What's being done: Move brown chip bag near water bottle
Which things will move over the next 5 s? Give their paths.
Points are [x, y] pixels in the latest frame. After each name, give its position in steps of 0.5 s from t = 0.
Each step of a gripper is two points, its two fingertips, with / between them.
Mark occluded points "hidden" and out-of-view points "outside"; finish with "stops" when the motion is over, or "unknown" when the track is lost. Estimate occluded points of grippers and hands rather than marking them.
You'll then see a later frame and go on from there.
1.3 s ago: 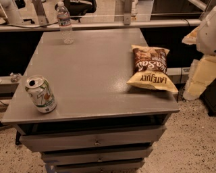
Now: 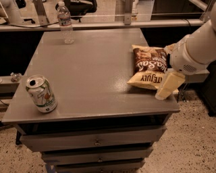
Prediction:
brown chip bag: [151, 69] [151, 68] [151, 67] [143, 58] [135, 49] [134, 47] [130, 39] [120, 32] [108, 29] [101, 30] [94, 30]
robot gripper: [159, 98]/[165, 49] [152, 94]/[159, 55] [146, 86]/[154, 61] [139, 67]/[144, 51] [132, 48]/[134, 41] [130, 46]/[133, 39] [128, 38]/[131, 30] [118, 31]/[120, 24] [107, 27]/[109, 21] [100, 28]/[102, 22] [93, 30]/[95, 23]

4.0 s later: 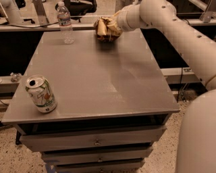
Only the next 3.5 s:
brown chip bag: [108, 29] [101, 30] [94, 30] [89, 31] [88, 33] stops
robot gripper: [107, 27]/[109, 21] [100, 28]/[102, 22] [93, 30]/[95, 23] [88, 32]/[90, 24] [86, 37]/[89, 25] [89, 41]/[93, 24] [101, 47]/[108, 21] [113, 52]/[123, 18]

